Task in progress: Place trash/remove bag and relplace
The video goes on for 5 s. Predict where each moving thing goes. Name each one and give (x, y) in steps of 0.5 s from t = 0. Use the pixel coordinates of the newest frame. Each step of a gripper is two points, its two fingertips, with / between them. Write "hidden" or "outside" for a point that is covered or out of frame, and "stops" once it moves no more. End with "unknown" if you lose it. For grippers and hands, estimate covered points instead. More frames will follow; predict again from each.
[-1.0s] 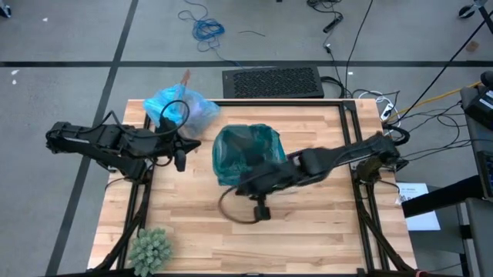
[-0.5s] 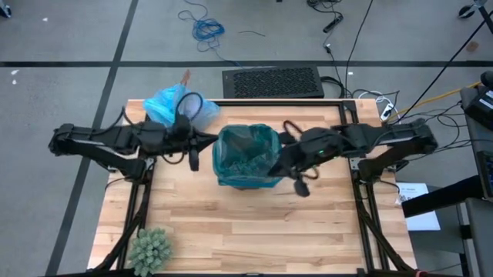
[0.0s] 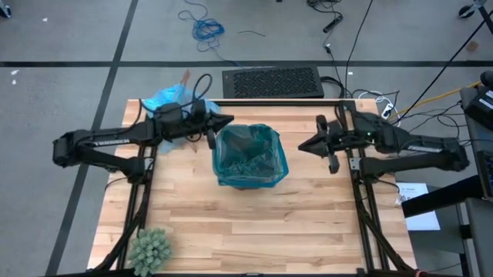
robot's left gripper: (235, 119)/(235, 119) (210, 121)/(210, 121) (192, 130)/(192, 130) (196, 142)/(196, 142) (197, 146)/(197, 146) stops
robot's right gripper: (296, 149)/(296, 149) (313, 146)/(313, 146) (317, 145)/(317, 145) (311, 150)/(311, 150) stops

